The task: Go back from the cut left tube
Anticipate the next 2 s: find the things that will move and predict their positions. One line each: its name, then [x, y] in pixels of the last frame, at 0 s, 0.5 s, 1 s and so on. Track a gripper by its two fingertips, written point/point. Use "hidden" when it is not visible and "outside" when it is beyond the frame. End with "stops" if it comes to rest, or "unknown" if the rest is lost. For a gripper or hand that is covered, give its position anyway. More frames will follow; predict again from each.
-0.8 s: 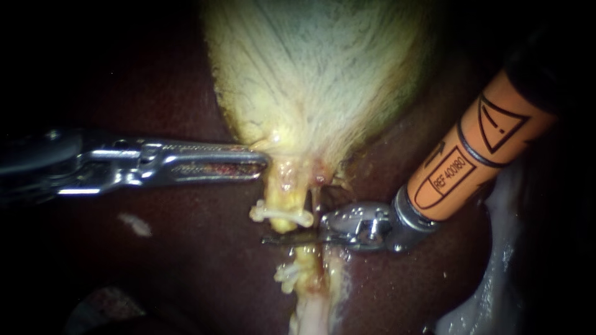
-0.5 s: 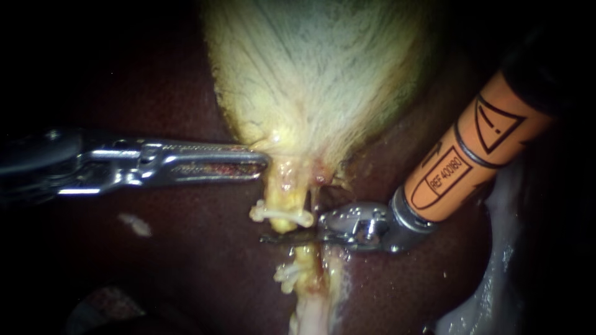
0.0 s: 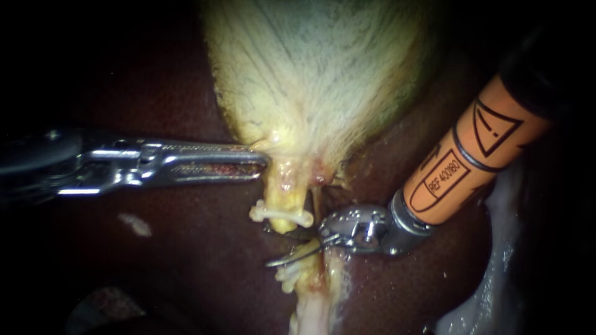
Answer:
left gripper: [268, 156]/[266, 175] [268, 156]/[266, 175] [270, 157]/[268, 175] [280, 160]/[278, 177] [290, 163]/[288, 179]
right gripper: [264, 228]/[266, 265] [300, 247]/[308, 289] [333, 257]/[345, 303] [349, 228]/[360, 275] [365, 198]/[375, 248]

